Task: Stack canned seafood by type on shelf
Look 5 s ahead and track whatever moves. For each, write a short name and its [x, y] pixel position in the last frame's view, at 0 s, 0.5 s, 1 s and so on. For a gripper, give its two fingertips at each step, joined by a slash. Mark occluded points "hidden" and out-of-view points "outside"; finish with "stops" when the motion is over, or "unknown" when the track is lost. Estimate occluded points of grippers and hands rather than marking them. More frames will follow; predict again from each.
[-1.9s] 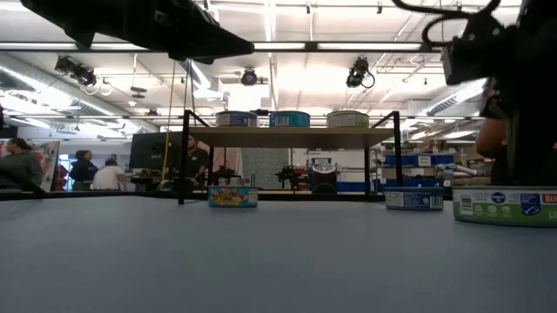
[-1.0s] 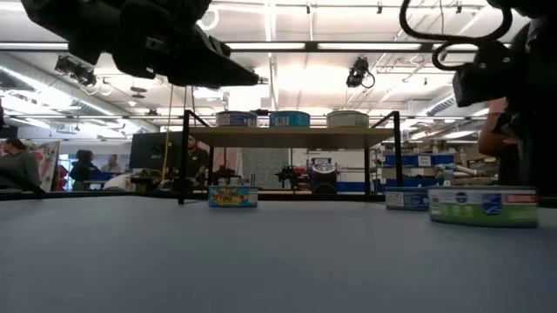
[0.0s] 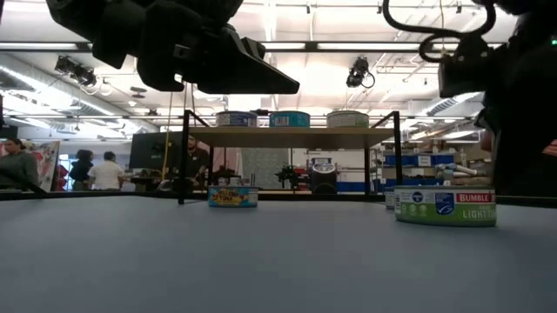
green Bumble Bee tuna can: [446, 206] [425, 205] [424, 205] [424, 205] [414, 205] [380, 205] [362, 204] [355, 204] [340, 201] [344, 190] [346, 188]
robot's left gripper: [297, 87]/[295, 87] [298, 87]/[295, 87] [300, 111]/[297, 113] [301, 109]/[298, 111] [301, 109]/[297, 111] [298, 112]/[294, 116] [322, 160]/[314, 173] [323, 186]/[314, 199] [321, 187]/[321, 188] [342, 162]/[342, 163] [345, 160]/[345, 160]
robot's right gripper: [503, 185]/[503, 185] [467, 185]/[467, 185] [474, 186]/[474, 186] [479, 186]/[479, 186] [470, 198]/[470, 198] [438, 219]/[438, 219] [411, 206]/[411, 206] [407, 201]/[407, 201] [418, 196]/[416, 197] [412, 167]/[396, 155] [366, 207]/[358, 166]

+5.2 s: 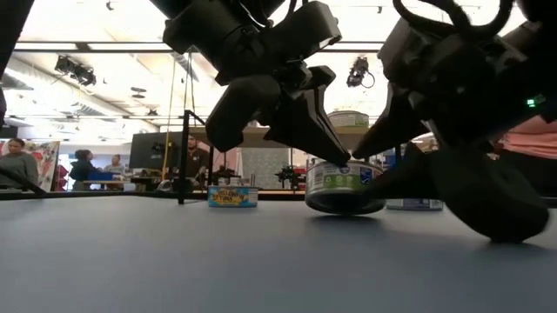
green Bumble Bee tuna can: [346, 188] [329, 201] [327, 201] [327, 200] [331, 197] [340, 192] [347, 170] [348, 163] [346, 141] [342, 68] [342, 87]
robot's left gripper: [345, 160]/[345, 160] [350, 154]/[350, 154] [324, 175]/[318, 182] [316, 198]/[313, 202] [329, 184]/[328, 184] [339, 174]/[339, 175] [352, 134]/[352, 134] [353, 131]/[352, 131] [331, 70]/[328, 61] [265, 38]/[261, 25] [257, 44]/[254, 33]
robot's right gripper: [360, 198]/[354, 159] [353, 186]/[352, 176] [360, 170]/[358, 156] [364, 163]/[362, 146] [381, 194]/[372, 170] [372, 202]/[364, 157] [370, 197]/[361, 152] [363, 177]/[360, 156] [362, 155]/[358, 135] [350, 76]/[349, 62] [348, 88]/[346, 77]

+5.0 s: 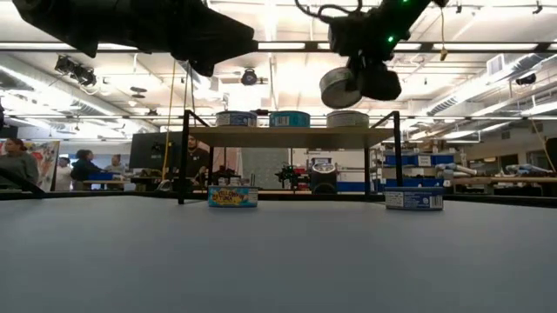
green Bumble Bee tuna can: [342, 88] [343, 97] [347, 101] [347, 102] [348, 106] stops
robot's left gripper: [257, 44]/[254, 32] [257, 44]/[254, 33] [257, 44]/[254, 33] [257, 44]/[254, 33] [257, 43]/[253, 31] [254, 58]/[249, 47] [232, 127]/[232, 127] [238, 165]/[238, 165] [239, 190]/[239, 190] [244, 192]/[244, 192] [241, 175]/[240, 177]
robot's right gripper: [348, 89]/[346, 79] [349, 101]/[347, 90] [351, 110]/[347, 91] [348, 108]/[348, 93] [351, 113]/[354, 100] [352, 107]/[355, 95] [361, 99]/[362, 99] [357, 95]/[357, 95] [362, 89]/[362, 89] [365, 83]/[365, 83] [367, 79]/[367, 79]

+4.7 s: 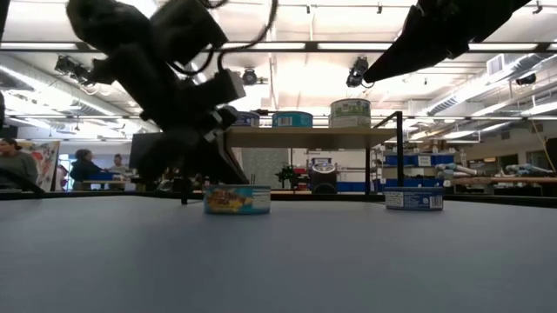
teal yellowfin tuna can: [237, 199] [227, 201] [227, 201] [230, 200] [244, 190] [257, 181] [277, 169] [292, 156] [302, 141] [305, 96] [287, 61]
robot's left gripper: [241, 193]/[241, 193] [238, 151]/[232, 155] [219, 175]/[205, 186] [217, 194]/[216, 195] [230, 175]/[229, 175] [248, 153]/[248, 153] [271, 140]/[271, 140] [286, 124]/[286, 124] [295, 103]/[295, 103] [287, 45]/[279, 28] [238, 42]/[230, 22]
robot's right gripper: [367, 80]/[367, 80] [367, 78]/[367, 78] [365, 75]/[365, 75] [364, 71]/[364, 71] [360, 102]/[354, 100] [319, 161]/[311, 134] [319, 161]/[307, 128] [323, 162]/[305, 122] [319, 152]/[308, 131] [317, 109]/[311, 90] [293, 67]/[291, 53]

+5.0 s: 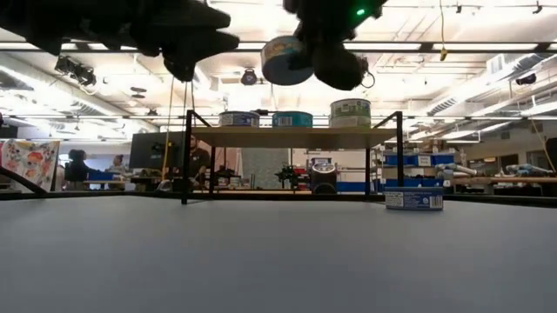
teal yellowfin tuna can: [287, 61] [289, 84] [293, 99] [294, 100] [292, 100] [290, 100] [288, 100] [289, 103] stops
robot's left gripper: [238, 42]/[230, 22] [236, 43]/[228, 25] [236, 43]/[228, 24] [236, 45]/[228, 26] [235, 47]/[227, 29] [235, 49]/[227, 31] [235, 49]/[227, 31] [234, 54]/[226, 36] [232, 61]/[224, 44] [228, 69]/[221, 57] [225, 65]/[221, 60]
robot's right gripper: [293, 67]/[291, 53] [291, 91]/[289, 79] [294, 103]/[293, 92] [291, 111]/[291, 91] [289, 111]/[291, 91] [287, 111]/[293, 92] [283, 111]/[293, 97] [285, 105]/[297, 101] [284, 95]/[295, 92] [338, 76]/[338, 76] [412, 158]/[412, 158]

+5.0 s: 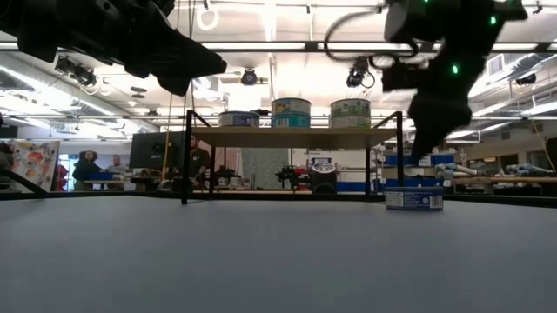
dark blue seafood can: [414, 198] [406, 199] [398, 201] [396, 201] [359, 201] [336, 201] [317, 201] [307, 202] [295, 198] [285, 186] [274, 146]
robot's left gripper: [225, 65]/[221, 60] [220, 70]/[219, 70] [219, 72]/[219, 72] [216, 73]/[216, 73] [236, 103]/[234, 102] [281, 122]/[274, 128] [294, 165]/[288, 178] [283, 184]/[273, 197] [275, 194]/[275, 195] [279, 176]/[279, 177] [275, 125]/[275, 125]
robot's right gripper: [412, 158]/[412, 158] [428, 192]/[428, 192] [404, 174]/[404, 174] [428, 194]/[428, 194] [392, 183]/[392, 183] [381, 214]/[381, 214] [358, 207]/[358, 207] [346, 194]/[346, 194] [346, 193]/[346, 193] [352, 192]/[352, 192] [356, 193]/[356, 193]

